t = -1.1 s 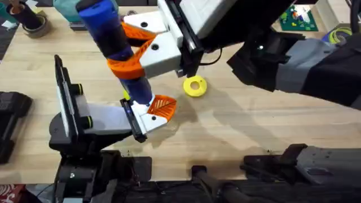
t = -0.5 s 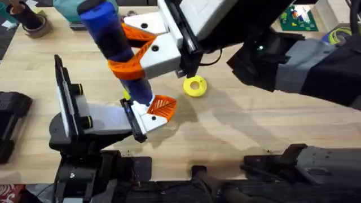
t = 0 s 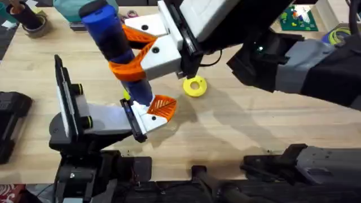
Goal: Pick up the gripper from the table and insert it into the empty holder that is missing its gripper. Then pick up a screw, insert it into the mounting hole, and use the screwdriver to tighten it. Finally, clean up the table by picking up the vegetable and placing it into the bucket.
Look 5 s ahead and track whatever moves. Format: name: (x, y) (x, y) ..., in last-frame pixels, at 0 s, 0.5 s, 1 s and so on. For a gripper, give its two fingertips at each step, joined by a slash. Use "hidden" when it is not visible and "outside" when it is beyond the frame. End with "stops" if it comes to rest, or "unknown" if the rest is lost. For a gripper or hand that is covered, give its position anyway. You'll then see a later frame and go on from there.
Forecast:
blue electric screwdriver: (118, 53) (119, 54) (119, 54) (119, 40) (128, 3) (181, 11) (233, 19) (243, 59) (244, 71) stops
robot's left gripper: (176, 102)/(176, 102) (177, 102)/(177, 102) (177, 102)/(177, 102) (176, 102)/(176, 102) (176, 102)/(176, 102) (176, 102)/(176, 102) (176, 102)/(176, 102) (176, 102)/(176, 102) (176, 102)/(176, 102) (169, 88)/(185, 117) (158, 77)/(178, 98)
robot's right gripper: (104, 59)/(104, 59) (105, 61)/(105, 61) (106, 62)/(106, 62) (102, 34)/(102, 34) outside outside (213, 7)/(213, 7) (232, 62)/(232, 62) (234, 72)/(234, 70) (234, 81)/(234, 58) (232, 34)/(252, 8)

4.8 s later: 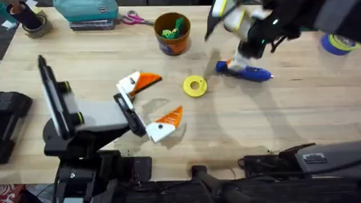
yellow-green toy vegetable: (129, 92) (129, 92) (129, 92) (129, 92) (129, 92) (129, 92) (129, 92) (129, 92) (129, 91) (146, 52) (164, 12)
robot's left gripper: (163, 79)/(182, 107) (146, 69)/(171, 85) (117, 60)/(147, 65) (111, 69)/(141, 71) (114, 92)/(140, 86) (118, 94)/(142, 89) (119, 95)/(141, 90) (123, 95)/(136, 92) (131, 91)/(131, 91) (134, 41)/(134, 41) (169, 6)/(169, 6)
robot's right gripper: (230, 62)/(240, 37) (241, 6)/outside (252, 34)/(287, 17) (245, 61)/(276, 47) stops

